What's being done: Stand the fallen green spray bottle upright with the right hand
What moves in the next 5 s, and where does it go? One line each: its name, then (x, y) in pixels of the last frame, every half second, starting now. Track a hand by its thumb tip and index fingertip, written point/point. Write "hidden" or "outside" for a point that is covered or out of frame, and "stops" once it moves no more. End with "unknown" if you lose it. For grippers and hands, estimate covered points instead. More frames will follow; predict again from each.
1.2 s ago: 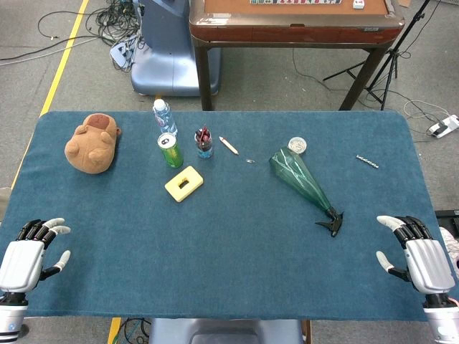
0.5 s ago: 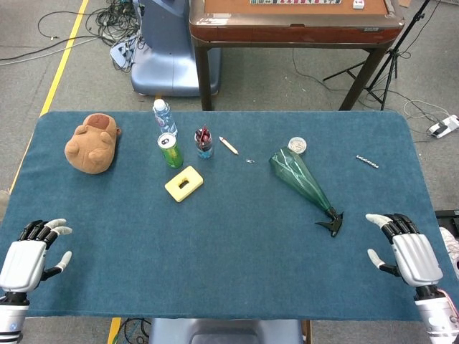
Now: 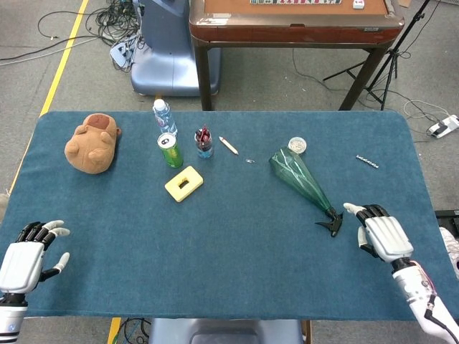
green spray bottle: (303, 185) (303, 185) (303, 185) (285, 192) (263, 202) (261, 203) (261, 203) (264, 205) (279, 216) (290, 221) (290, 221)
left robot hand: (67, 254)/(69, 232) (69, 255)/(71, 234) (68, 256)/(70, 234) (64, 255)/(65, 234) (59, 255)/(60, 235) (57, 257)/(58, 236) (54, 260)/(55, 238) stops
right robot hand: (361, 229)/(344, 205) (349, 222)/(341, 191) (338, 227)/(331, 192) (316, 240)/(306, 205) (293, 245)/(278, 214) (272, 223)/(254, 201) (243, 198)/(225, 182) (246, 185)/(231, 169) (281, 187)/(266, 169) (307, 205)/(289, 178) (288, 237)/(259, 206)

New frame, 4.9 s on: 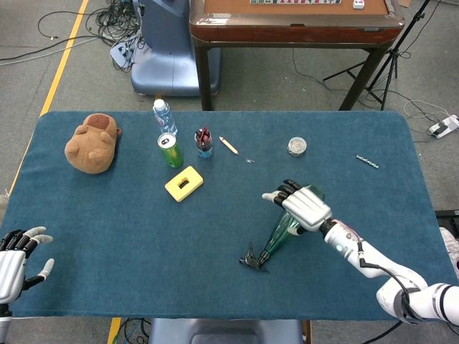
green spray bottle: (290, 221) (290, 221) (290, 221) (289, 220) (286, 216) (280, 209) (274, 201) (269, 201) (270, 204) (276, 204) (273, 206)
right robot hand: (289, 229)/(263, 196) (284, 245)/(258, 225) (279, 245)/(259, 232) (275, 244)/(260, 232) (273, 238)/(259, 224) (269, 224)/(258, 206) (268, 207)/(261, 188) (268, 202)/(261, 185) (269, 209)/(261, 187) (273, 217)/(264, 182) (286, 218)/(278, 179)

